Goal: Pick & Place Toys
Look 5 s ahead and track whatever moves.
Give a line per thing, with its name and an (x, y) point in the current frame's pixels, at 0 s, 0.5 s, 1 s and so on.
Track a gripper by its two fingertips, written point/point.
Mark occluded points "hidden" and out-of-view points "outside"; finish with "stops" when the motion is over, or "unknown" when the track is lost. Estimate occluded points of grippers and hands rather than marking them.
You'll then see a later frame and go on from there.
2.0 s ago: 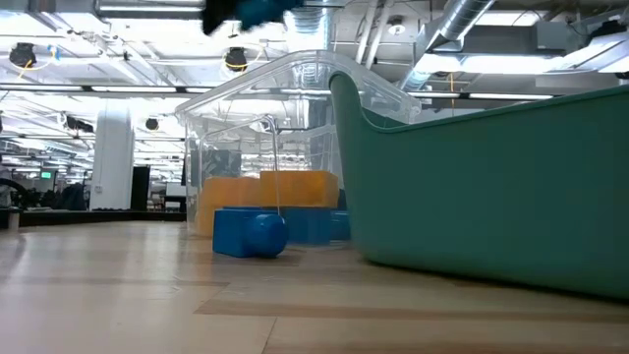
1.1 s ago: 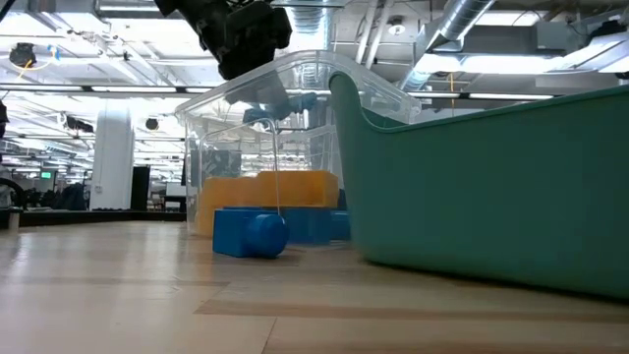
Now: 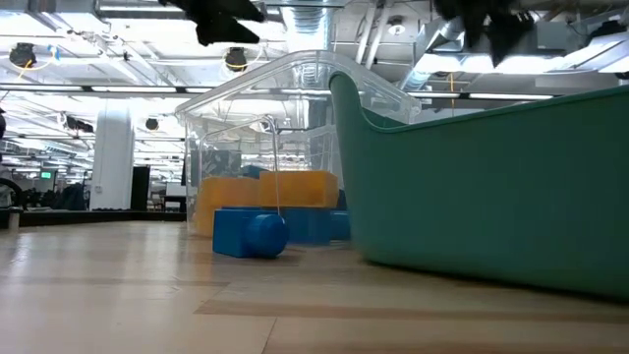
red toy block: hidden hidden hidden hidden hidden hidden hidden (441, 80) (416, 81) (374, 83) (331, 86)
robot's left gripper: (259, 42)/(263, 22) (268, 43)/(278, 23) (275, 41)/(285, 19) (275, 41)/(286, 19) (275, 41)/(286, 18) (275, 42)/(286, 18) (275, 42)/(286, 18) (275, 42)/(285, 18) (268, 53)/(278, 31) (245, 39)/(252, 16) (231, 33)/(237, 12)
robot's right gripper: (465, 59)/(490, 77) (530, 131)/(539, 142) (558, 190)/(558, 193) (555, 206)/(554, 208) (566, 239)/(565, 231) (555, 250)/(551, 243) (557, 247)/(556, 243) (504, 170)/(510, 172) (384, 4)/(386, 23) (304, 54)/(309, 74) (301, 90)/(311, 109)

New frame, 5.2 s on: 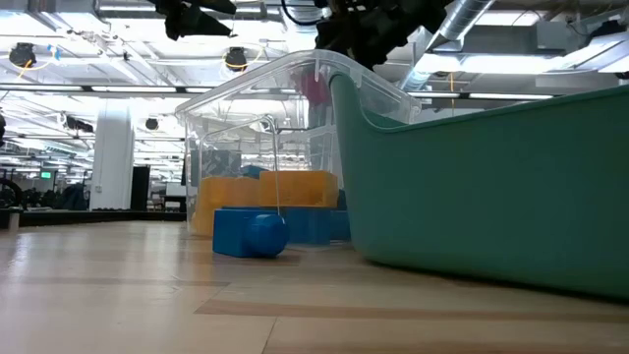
teal toy block: (258, 177) (258, 179) (258, 180) (258, 180) (258, 180) (258, 180) (246, 180) stops
red toy block: (314, 87) (265, 172) (252, 194) (252, 194) (252, 194) (252, 194) (242, 193) stops
robot's right gripper: (300, 90)/(310, 108) (291, 66)/(312, 110) (317, 46)/(332, 72) (331, 125)/(331, 126) (318, 183)/(318, 183) (318, 204)/(318, 204) (319, 213)/(319, 213) (324, 223)/(324, 223) (338, 227)/(338, 227) (354, 215)/(354, 215) (362, 186)/(371, 190)

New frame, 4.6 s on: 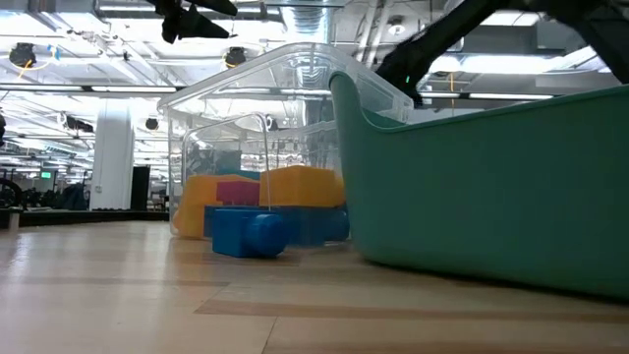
robot's left gripper: (229, 36)/(237, 15) (229, 36)/(237, 15) (230, 36)/(238, 13) (230, 36)/(238, 11) (230, 37)/(238, 10) (230, 36)/(239, 9) (230, 37)/(239, 9) (229, 44)/(241, 19) (277, 76)/(294, 49) (315, 90)/(329, 59) (326, 78)/(328, 72)
robot's right gripper: (357, 206)/(357, 206) (360, 191)/(377, 197) (341, 189)/(370, 197) (339, 209)/(364, 216) (341, 217)/(361, 222) (341, 229)/(359, 230) (346, 237)/(361, 237) (346, 178)/(363, 182) (329, 104)/(348, 112) (329, 99)/(348, 108) (329, 100)/(348, 107)

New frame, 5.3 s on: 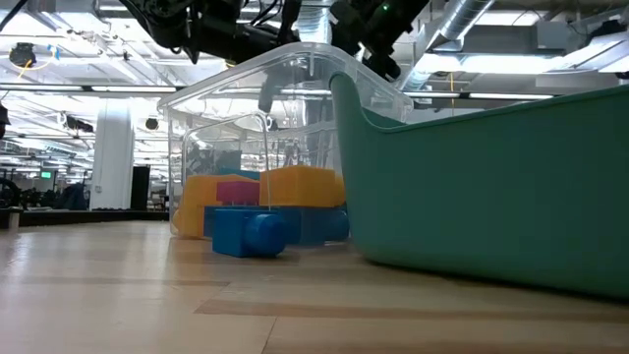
robot's left gripper: (327, 74)/(329, 67) (245, 102)/(248, 98) (226, 128)/(227, 125) (230, 165)/(230, 163) (228, 168)/(229, 165) (228, 146)/(232, 138) (230, 70)/(234, 56) (232, 38)/(233, 18) (243, 45)/(244, 25) (259, 48)/(259, 27) (259, 47)/(259, 26)
robot's right gripper: (322, 86)/(345, 102) (361, 66)/(383, 81) (376, 29)/(398, 52) (375, 15)/(396, 43) (376, 19)/(398, 44) (377, 20)/(399, 45) (411, 83)/(436, 93) (508, 135)/(504, 143) (603, 155)/(560, 167) (609, 184)/(555, 191) (625, 228)/(563, 226)

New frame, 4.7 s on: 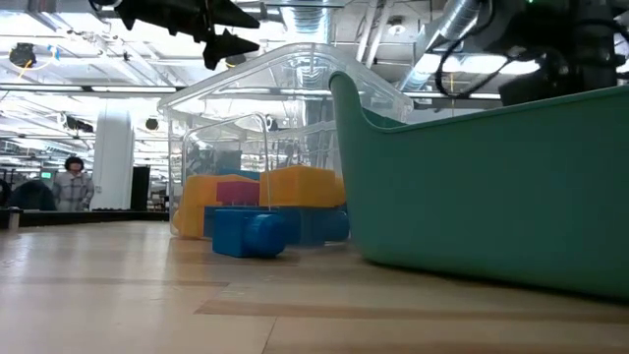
green toy block: hidden hidden hidden hidden hidden (368, 24) (340, 25) (312, 26) (302, 36) (295, 47) (279, 80)
robot's left gripper: (259, 47)/(259, 26) (259, 47)/(259, 26) (259, 46)/(259, 24) (259, 46)/(259, 24) (263, 38)/(263, 13) (296, 30)/(299, 2) (309, 34)/(312, 3) (307, 48)/(312, 17) (309, 35)/(310, 26) (304, 54)/(305, 47) (264, 73)/(264, 65)
robot's right gripper: (615, 207)/(555, 208) (605, 226)/(550, 225) (584, 224)/(553, 224) (586, 214)/(564, 216) (445, 97)/(444, 102) (348, 28)/(351, 33) (313, 42)/(316, 45) (306, 40)/(309, 44) (303, 37)/(306, 40) (307, 13)/(313, 22) outside/(369, 1)

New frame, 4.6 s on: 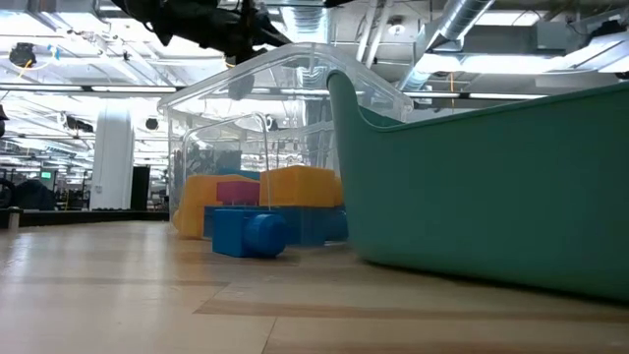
green toy block: (294, 49) (276, 88) (257, 127) (239, 165) (240, 170) (241, 175) stops
blue single-stud toy block: (250, 233) (250, 233) (250, 233) (250, 233) (250, 233) (250, 233) (214, 233) (154, 234) (95, 234) (71, 234) (71, 234)
robot's left gripper: (299, 59)/(301, 52) (261, 78)/(261, 70) (263, 81)/(262, 70) (264, 84)/(260, 56) outside (90, 64)/outside (260, 179)/(268, 170) (229, 211)/(233, 208) (80, 161)/(77, 155) (92, 173)/(74, 124) (89, 234)/(79, 204)
robot's right gripper: (315, 3)/(323, 14) outside outside/(373, 4) outside/(374, 4) outside outside outside outside outside stops

